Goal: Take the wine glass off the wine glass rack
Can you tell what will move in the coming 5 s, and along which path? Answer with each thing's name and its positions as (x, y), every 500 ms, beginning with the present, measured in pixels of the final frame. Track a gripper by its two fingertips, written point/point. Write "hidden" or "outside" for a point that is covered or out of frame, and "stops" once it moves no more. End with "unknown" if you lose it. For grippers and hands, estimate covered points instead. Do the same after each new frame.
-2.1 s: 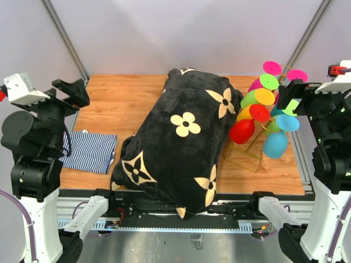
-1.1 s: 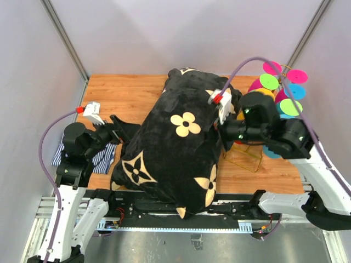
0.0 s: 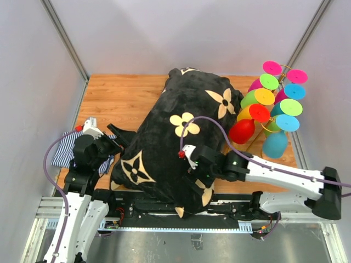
black flower-patterned pillow: (178, 139) (172, 117) (166, 111) (162, 107) (161, 107) (163, 98) (165, 89) (166, 87) stops
robot's left gripper: (122, 139)/(134, 132) (113, 138)/(126, 130) (113, 139)/(126, 131) (133, 136)/(142, 137) (176, 136)/(188, 138) (156, 119)/(173, 116) (147, 100)/(165, 96) (150, 115)/(166, 109) (177, 137)/(192, 139) (175, 117)/(190, 115) (200, 147)/(213, 149)
robot's right gripper: (192, 189)/(204, 172) (164, 156)/(178, 145) (139, 135)/(152, 126) (163, 118)/(176, 100) (201, 136)/(213, 113) (218, 153)/(231, 134) (222, 174)/(233, 157) (224, 184)/(233, 166) (223, 176)/(235, 161) (230, 173)/(244, 158) (244, 159)/(262, 145)

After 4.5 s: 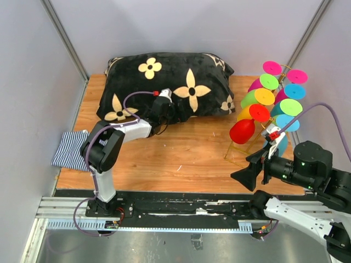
gold wire wine glass rack: (263, 123) (263, 123) (263, 123) (264, 120) (265, 119) (266, 117) stops
light blue wine glass: (280, 137) (280, 137) (280, 137) (280, 134) (281, 132) (282, 130) stops
green wine glass: (281, 119) (281, 119) (281, 119) (283, 117) (284, 115) (285, 113) stops
robot's left gripper: (174, 117)/(189, 115) (201, 147)/(214, 149) (217, 158)/(230, 160) (234, 165)/(247, 167) (241, 157)/(254, 158) (229, 160)/(243, 163) (211, 164)/(225, 169) (185, 156)/(200, 161) (166, 155)/(181, 160) (159, 156)/(175, 162) (154, 158)/(171, 161)
robot's right gripper: (231, 173)/(245, 158) (244, 158)/(263, 144) (253, 130)/(279, 120) (262, 126)/(291, 119) (266, 126)/(295, 120) (257, 110)/(288, 103) (280, 91)/(308, 97) (289, 112)/(312, 125) (298, 110)/(311, 121) (295, 110)/(304, 119) (295, 111)/(302, 118)

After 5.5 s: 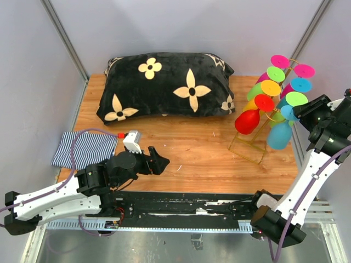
light blue wine glass: (283, 128) (284, 129) (292, 129) (297, 130) (300, 132) (302, 134) (307, 134) (312, 130) (320, 120) (277, 106) (244, 112)
green wine glass: (286, 112) (285, 112) (285, 112) (287, 113) (289, 115) (290, 115) stops
robot's right gripper: (295, 108)/(301, 113) (297, 112)/(300, 115) (300, 116)/(301, 117) (303, 117)/(304, 117) (307, 118)/(307, 118) (310, 119)/(310, 120) (314, 120)/(314, 120) (319, 121)/(319, 121) (318, 112)/(318, 112) (279, 101)/(280, 101) (250, 113)/(250, 113)

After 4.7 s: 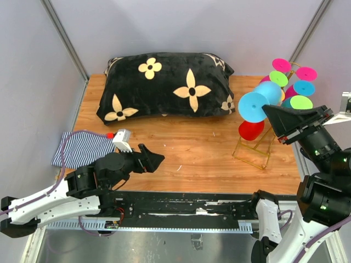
light blue wine glass: (261, 101) (234, 119) (201, 143) (187, 151) (180, 152) (176, 151) (178, 154) (181, 159) (183, 164) (181, 172) (182, 179)
robot's left gripper: (148, 155)/(164, 155) (154, 154)/(168, 155) (175, 154)/(182, 158) (177, 156)/(180, 159) (177, 159)/(177, 159) (177, 163)/(177, 163) (177, 164)/(177, 165) (166, 155)/(177, 163) (156, 154)/(169, 160) (170, 158)/(180, 169) (176, 177)/(176, 178)
robot's right gripper: (265, 103)/(265, 102) (242, 117)/(242, 117) (202, 141)/(202, 141) (188, 150)/(188, 150) (188, 164)/(189, 158) (180, 171)/(181, 164) (179, 167)/(179, 167) (185, 173)/(185, 172) (193, 188)/(193, 188) (192, 190)/(192, 190) (193, 192)/(193, 192)

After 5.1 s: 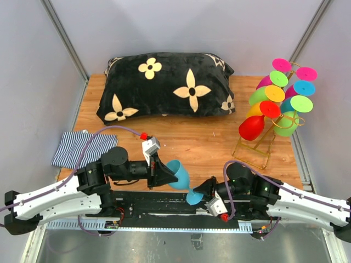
light blue wine glass: (182, 180) (165, 161) (145, 143) (139, 135) (137, 131) stops
robot's left gripper: (178, 179)/(178, 179) (165, 162)/(166, 163) (151, 139)/(151, 139) (145, 129)/(145, 129) (143, 125)/(144, 125) (135, 120)/(151, 121) (128, 116)/(147, 116) (125, 135)/(143, 135) (124, 141)/(141, 143) stops
robot's right gripper: (195, 194)/(193, 191) (197, 190)/(196, 178) (196, 182)/(199, 166) (189, 182)/(195, 165) (186, 188)/(191, 170) (186, 189)/(191, 171) (183, 152)/(198, 133) (199, 108)/(221, 94) (257, 80)/(287, 77) (296, 94)/(321, 106) (300, 103)/(314, 117)

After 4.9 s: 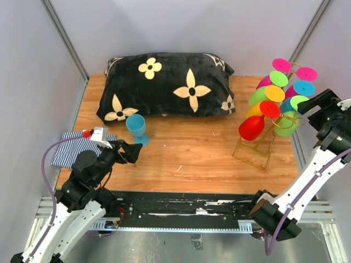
gold wire wine glass rack: (270, 121) (270, 121) (269, 120) (266, 120) (264, 119) stops
green wine glass: (292, 116) (292, 116) (291, 116) (287, 116) (283, 115) stops
robot's right gripper: (300, 104)/(315, 118) (297, 102)/(311, 117) (294, 103)/(308, 118) (290, 106)/(301, 121) (282, 101)/(293, 115) (272, 99)/(283, 112) (276, 101)/(289, 115) (285, 102)/(301, 118) (293, 97)/(307, 113) (290, 95)/(303, 111) (290, 97)/(303, 113)

